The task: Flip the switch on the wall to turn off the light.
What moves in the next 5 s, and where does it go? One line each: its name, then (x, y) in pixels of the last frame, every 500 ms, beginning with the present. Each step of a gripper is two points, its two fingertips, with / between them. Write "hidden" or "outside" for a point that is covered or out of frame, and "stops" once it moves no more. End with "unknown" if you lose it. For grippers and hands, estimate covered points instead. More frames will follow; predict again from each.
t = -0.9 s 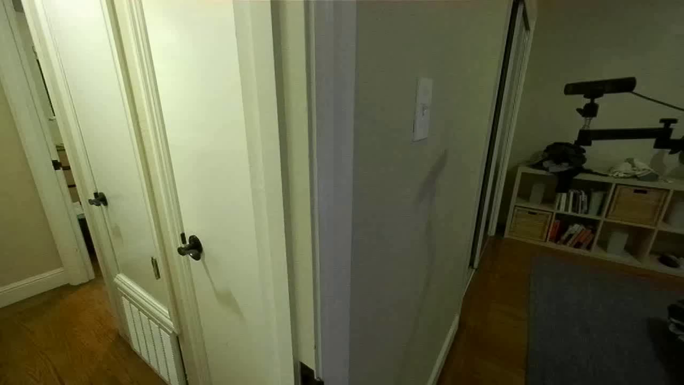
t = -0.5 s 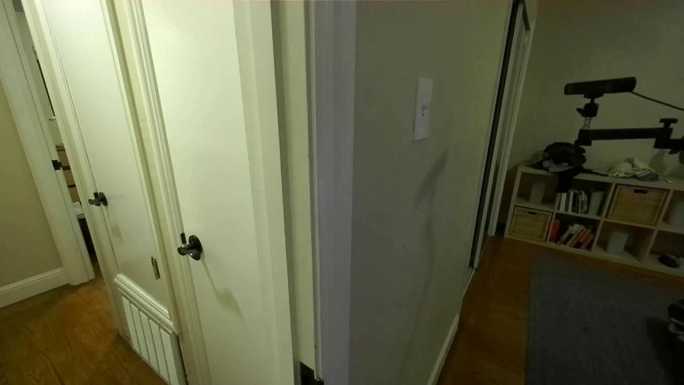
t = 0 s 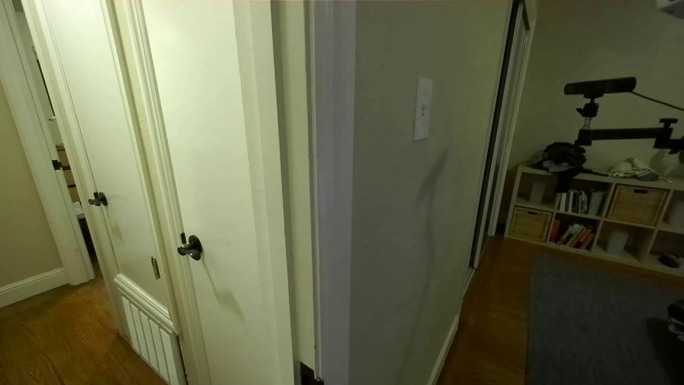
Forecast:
gripper: outside (622, 205)/(640, 220) (564, 191)/(562, 206) (563, 191)/(560, 205) (534, 164)/(525, 177) (496, 139)/(481, 149) (463, 120)/(448, 129) (447, 101)/(440, 104) (437, 104)/(437, 105) (434, 107)/(433, 107) (431, 99)/(430, 100)

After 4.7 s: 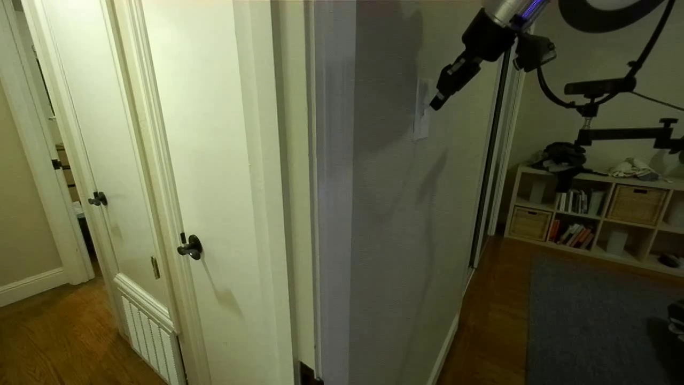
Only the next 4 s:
gripper: (434, 107)/(433, 107) (430, 94)/(429, 95) (430, 94)/(429, 95) (430, 98)/(428, 99) (428, 119)/(427, 120) (430, 126)/(429, 126) (452, 166)/(451, 167) (494, 195)/(492, 197) (515, 193)/(509, 201)

